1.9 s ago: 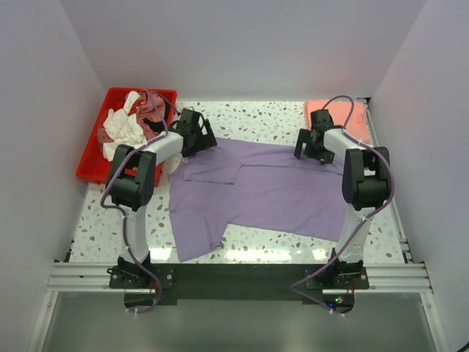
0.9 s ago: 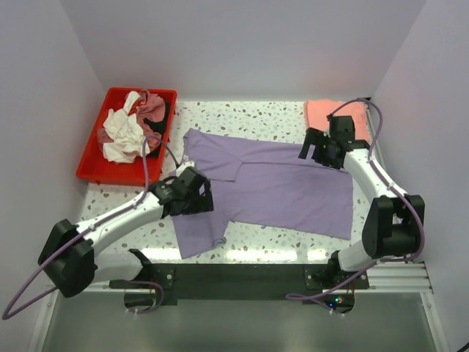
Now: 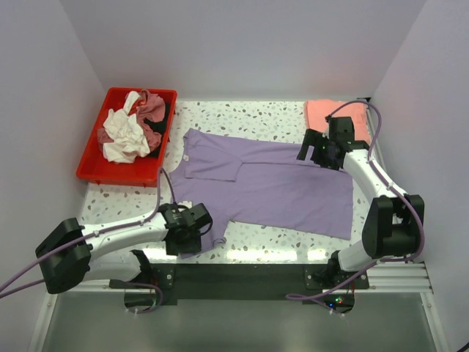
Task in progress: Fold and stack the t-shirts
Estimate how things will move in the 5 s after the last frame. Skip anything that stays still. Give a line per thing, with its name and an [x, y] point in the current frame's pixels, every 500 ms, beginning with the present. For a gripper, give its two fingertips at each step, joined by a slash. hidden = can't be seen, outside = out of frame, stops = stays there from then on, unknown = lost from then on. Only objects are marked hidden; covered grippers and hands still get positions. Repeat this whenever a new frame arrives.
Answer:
purple t-shirt: [257, 190] [257, 190] [257, 190] [257, 190] [262, 185] [264, 184] [264, 183] [264, 183] [265, 180] [263, 172] [262, 166]
robot's left gripper: [179, 254]/[196, 252] [176, 256]/[192, 254] [185, 256]/[191, 255] [190, 254]/[190, 254] [190, 217]/[190, 217] [191, 211]/[191, 211] [190, 207]/[190, 207] [190, 203]/[190, 203] [190, 191]/[190, 191] [192, 165]/[192, 165] [188, 147]/[188, 147]
robot's right gripper: [299, 157]/[320, 164] [299, 158]/[321, 165] [301, 158]/[323, 165] [302, 161]/[324, 168] [315, 182]/[338, 195] [322, 215]/[340, 234] [324, 223]/[336, 237] [328, 223]/[332, 227] [331, 215]/[331, 215] [330, 192]/[330, 192] [332, 176]/[332, 176]

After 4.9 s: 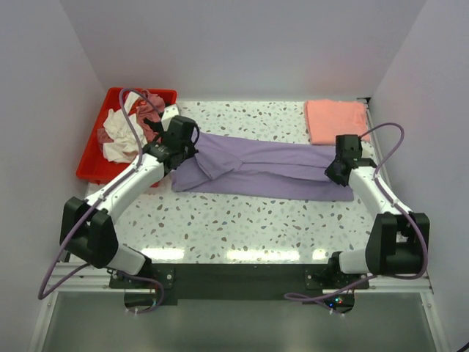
robot's left gripper: [188, 149]/[188, 149] [191, 141]/[191, 141] [189, 136]/[211, 130] [199, 156]/[221, 151] [207, 167]/[220, 163] [215, 162]/[218, 161] [220, 154]/[220, 154] [228, 147]/[228, 147] [225, 144]/[243, 142] [219, 151]/[240, 149] [210, 161]/[231, 157]
robot's right gripper: [332, 176]/[332, 176] [333, 173]/[333, 173] [330, 148]/[350, 159] [307, 168]/[328, 179] [307, 170]/[328, 180] [306, 174]/[327, 183] [306, 174]/[327, 184] [305, 176]/[326, 186] [305, 178]/[325, 187] [302, 164]/[322, 174] [289, 156]/[310, 161]

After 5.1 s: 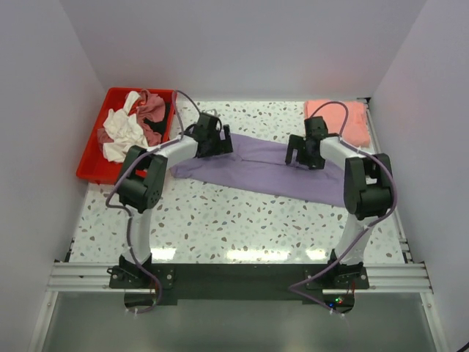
purple t-shirt: [262, 169] [261, 183] [253, 180] [254, 180] [254, 180] [254, 180] [254, 180] [254, 180] [254, 180] [254, 175] [254, 166]
robot's left gripper: [211, 154]/[232, 150] [230, 130]/[249, 125] [248, 123]/[263, 117] [258, 122]/[273, 116] [241, 118]/[261, 121] [209, 224]/[231, 226] [214, 249]/[229, 251] [219, 252]/[223, 252] [222, 251]/[222, 251] [220, 252]/[220, 252] [230, 218]/[230, 218]
robot's right gripper: [287, 163]/[308, 168] [248, 231]/[271, 227] [232, 229]/[255, 224] [242, 214]/[266, 210] [261, 210]/[287, 209] [267, 211]/[292, 209] [266, 217]/[291, 214] [267, 226]/[289, 223] [277, 253]/[295, 249] [282, 256]/[285, 255] [277, 216]/[278, 216]

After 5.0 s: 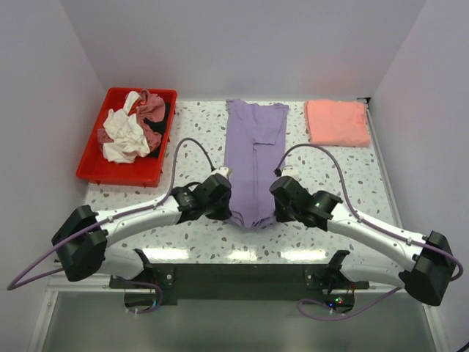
purple t-shirt: [254, 165] [255, 154] [255, 149] [254, 148] [253, 147] [253, 147] [253, 147] [253, 147] [253, 147] [253, 147] [252, 154]
robot's left gripper: [230, 214]/[230, 214] [232, 165]/[232, 165] [233, 145]/[233, 145] [228, 143]/[228, 143] [220, 141]/[237, 140] [206, 158]/[228, 157] [210, 182]/[223, 180] [217, 184]/[221, 183] [222, 182]/[222, 182] [220, 184]/[220, 184] [218, 189]/[218, 189]
robot's right gripper: [277, 212]/[278, 212] [275, 173]/[276, 173] [282, 155]/[282, 156] [279, 152]/[280, 152] [272, 146]/[286, 146] [271, 160]/[293, 163] [271, 186]/[292, 189] [271, 187]/[292, 190] [270, 192]/[289, 195] [273, 189]/[279, 190] [276, 196]/[276, 196]

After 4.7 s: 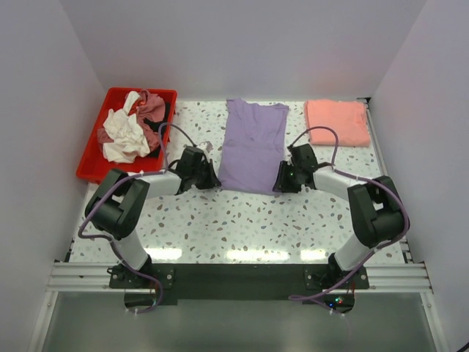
purple t-shirt: [254, 147] [250, 160] [247, 182] [243, 195] [240, 196] [240, 196] [242, 195] [244, 193] [247, 192] stops
robot's left gripper: [220, 184]/[220, 184] [213, 194]/[213, 194] [197, 184]/[197, 184] [191, 183]/[191, 183] [191, 178]/[191, 178] [197, 166]/[197, 166] [204, 158]/[204, 158] [210, 156]/[210, 156] [219, 155]/[219, 155] [209, 151]/[230, 148] [189, 163]/[211, 158]
robot's right gripper: [273, 189]/[279, 191] [274, 204]/[274, 204] [272, 220]/[272, 220] [272, 229]/[272, 229] [268, 217]/[268, 217] [270, 203]/[270, 203] [275, 192]/[275, 192] [276, 185]/[276, 185] [279, 182]/[280, 183] [278, 172]/[297, 180] [275, 188]/[297, 194]

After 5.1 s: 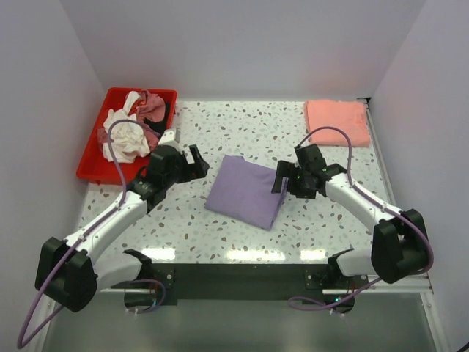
purple t-shirt: [248, 192] [247, 192] [243, 186] [260, 158] [292, 129] [313, 119] [322, 114] [329, 106] [332, 108] [333, 116] [336, 117]
robot's left gripper: [185, 170]/[207, 164] [180, 179]/[202, 172] [178, 181]/[200, 173] [170, 181]/[192, 173] [165, 182]/[188, 172] [164, 184]/[187, 175] stops
robot's right gripper: [273, 190]/[296, 195] [269, 194]/[291, 198] [270, 183]/[271, 183] [276, 139]/[276, 139] [307, 109]/[308, 109] [325, 95]/[325, 95] [333, 91]/[333, 91] [342, 78]/[342, 78] [342, 82]/[342, 82] [343, 94]/[343, 94] [351, 97]/[351, 97]

